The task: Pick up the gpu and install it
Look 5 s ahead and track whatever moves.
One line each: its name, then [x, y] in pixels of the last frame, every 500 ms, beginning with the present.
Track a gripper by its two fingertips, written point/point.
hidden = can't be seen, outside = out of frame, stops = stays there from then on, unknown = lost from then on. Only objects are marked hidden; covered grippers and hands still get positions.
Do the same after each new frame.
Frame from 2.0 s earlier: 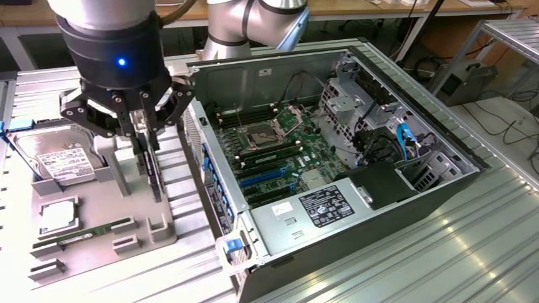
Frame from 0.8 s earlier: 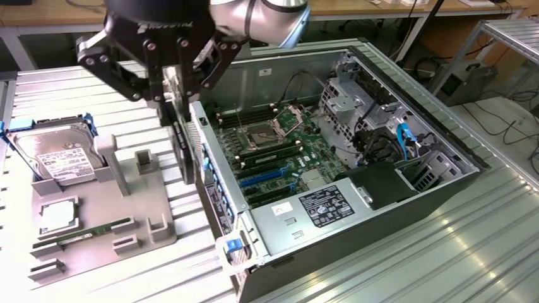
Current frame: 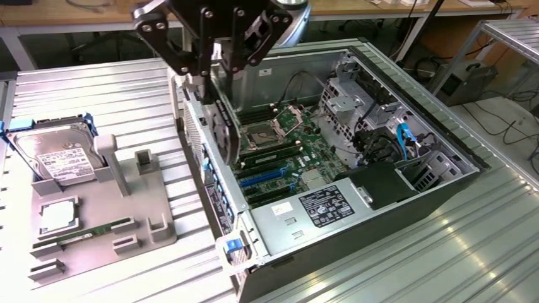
graphics card with black fan: [221, 115] [241, 112] [259, 109] [276, 108] [288, 106] [296, 102] [303, 99] [309, 97] stops
gripper: [226, 97]/[211, 100] [249, 93]/[235, 95] [269, 94]/[257, 96] [285, 95]/[274, 97] [301, 95]/[291, 97] [309, 93]/[300, 94] [311, 88]/[302, 89] [320, 88]/[312, 89] stops

